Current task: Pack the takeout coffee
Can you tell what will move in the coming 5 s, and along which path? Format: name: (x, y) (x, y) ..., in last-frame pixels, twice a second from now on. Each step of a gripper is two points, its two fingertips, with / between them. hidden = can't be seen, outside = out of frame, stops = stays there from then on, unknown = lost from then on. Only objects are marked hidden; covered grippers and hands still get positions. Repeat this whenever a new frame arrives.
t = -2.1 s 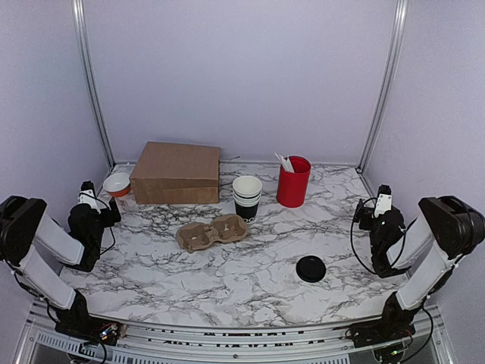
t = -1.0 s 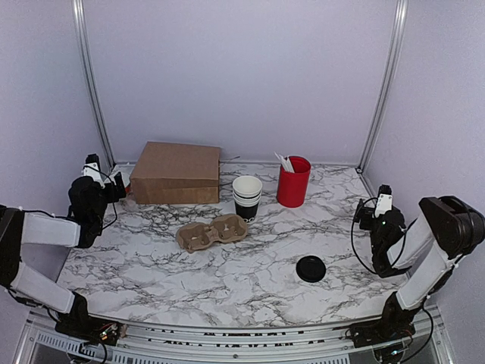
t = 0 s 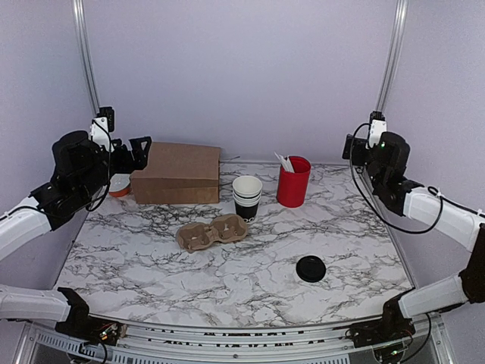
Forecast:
black paper coffee cup: (247, 194) (247, 194) (247, 194) (247, 194) (247, 194) (246, 194) (246, 189) (250, 185) (266, 190) (279, 213) (281, 230)
robot's left gripper: (121, 142)/(150, 140) (141, 153)/(168, 148) (159, 176)/(185, 171) (159, 178)/(184, 173) (151, 173)/(177, 168) (149, 172)/(175, 168) (149, 173)/(175, 168) (152, 175)/(178, 170) (160, 167)/(185, 161) (171, 150)/(195, 143) (164, 153)/(189, 148)
robot's right gripper: (348, 137)/(377, 142) (356, 149)/(383, 158) (294, 165)/(318, 168) (259, 171)/(276, 174) (254, 179)/(262, 180) (256, 183)/(262, 184) (257, 177)/(258, 177) (259, 169)/(260, 169) (272, 149)/(273, 149) (293, 202)/(293, 202) (293, 212)/(294, 212)

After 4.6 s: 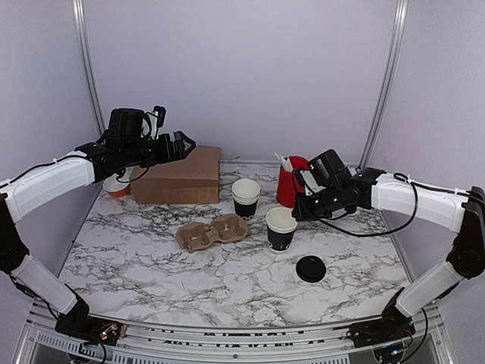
robot's left gripper: (170, 151)/(194, 145) (164, 153)/(189, 148) (164, 153)/(189, 148) (164, 154)/(189, 149) (162, 163)/(188, 159) stops
robot's right gripper: (294, 213)/(294, 213) (293, 215)/(294, 215) (291, 220)/(306, 220) (305, 231)/(332, 232) (304, 257)/(330, 254) (301, 262)/(328, 259) (298, 265)/(324, 263) stops

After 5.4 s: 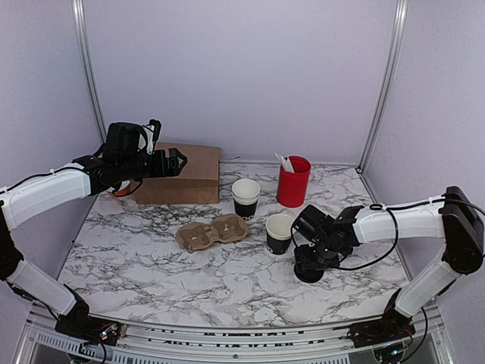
black plastic lid: (308, 269) (310, 269) (314, 246) (310, 214) (291, 207) (287, 216) (286, 218) (287, 218) (286, 220) (283, 224) (283, 224)
robot's right gripper: (298, 267)/(320, 264) (298, 267)/(321, 264) (310, 245)/(332, 244) (300, 206)/(323, 205) (280, 206)/(302, 201) (275, 217)/(296, 211) (275, 217)/(296, 210) (275, 218)/(297, 211) (274, 219)/(296, 212) (271, 224)/(293, 217) (271, 225)/(292, 218)

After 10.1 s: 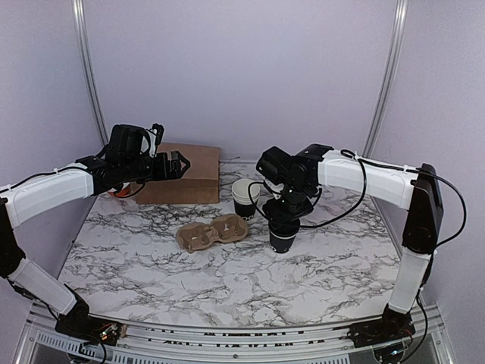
robot's left gripper: (164, 168)/(189, 165) (164, 168)/(189, 165) (164, 168)/(189, 165) (167, 169)/(191, 166) (171, 169)/(195, 166) (171, 169)/(196, 166) (174, 172)/(198, 168) (178, 175)/(202, 170) (188, 184)/(211, 179) (233, 195)/(259, 194) (253, 210)/(281, 213)
robot's right gripper: (272, 226)/(294, 216) (272, 226)/(295, 215) (271, 226)/(296, 215) (273, 226)/(299, 216) (275, 224)/(301, 214) (275, 224)/(301, 214) (277, 222)/(302, 212) (275, 219)/(300, 210) (279, 215)/(304, 208) (311, 216)/(329, 220) (306, 214)/(321, 219)

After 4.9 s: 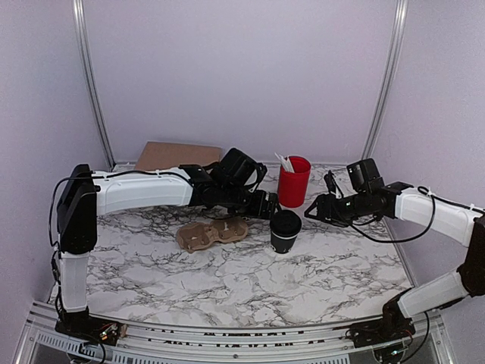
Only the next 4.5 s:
robot's left gripper: (252, 210)/(279, 212) (256, 211)/(283, 214) (258, 214)/(285, 218) (258, 215)/(285, 219) (258, 216)/(285, 220) (258, 216)/(285, 220) (257, 216)/(284, 221) (258, 216)/(285, 221) (260, 216)/(286, 221) (258, 212)/(285, 215)
robot's right gripper: (306, 214)/(321, 219) (304, 216)/(319, 221) (303, 218)/(318, 223) (302, 220)/(316, 225) (299, 224)/(313, 228) (298, 223)/(313, 227) (296, 224)/(312, 226) (299, 217)/(316, 220) (300, 214)/(317, 216) (299, 214)/(316, 215)

